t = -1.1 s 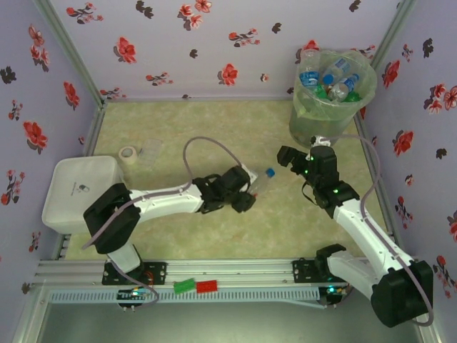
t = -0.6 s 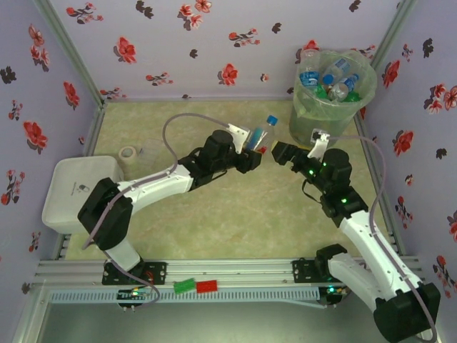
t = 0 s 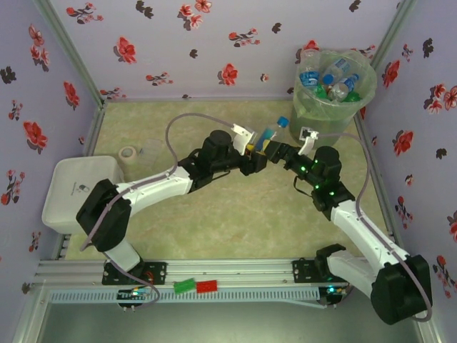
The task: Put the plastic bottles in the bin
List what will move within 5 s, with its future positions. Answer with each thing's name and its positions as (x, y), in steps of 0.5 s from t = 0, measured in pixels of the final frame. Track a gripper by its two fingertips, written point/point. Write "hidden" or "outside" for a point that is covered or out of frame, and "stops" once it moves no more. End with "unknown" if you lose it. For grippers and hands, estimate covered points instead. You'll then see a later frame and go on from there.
clear plastic bottle with blue cap: (268, 139) (267, 143) (284, 144) (321, 97) (341, 76) (341, 77) (338, 81) stops
robot's left gripper: (261, 150)/(269, 157) (259, 154)/(271, 163) (245, 150)/(263, 162) (222, 144)/(242, 148) (203, 159)/(224, 160) (196, 146)/(219, 149) (162, 152)/(188, 150) (130, 161)/(155, 152) (126, 156)/(153, 150) (114, 167)/(140, 160) (119, 161)/(145, 157)
robot's right gripper: (266, 142)/(279, 145) (265, 140)/(271, 143) (279, 139)/(288, 141) (318, 88)/(330, 92) (346, 73)/(359, 78) (333, 71)/(346, 79) (343, 56)/(368, 71) (307, 118)/(333, 127) (302, 165)/(328, 169) (306, 155)/(332, 157) (316, 156)/(340, 163)

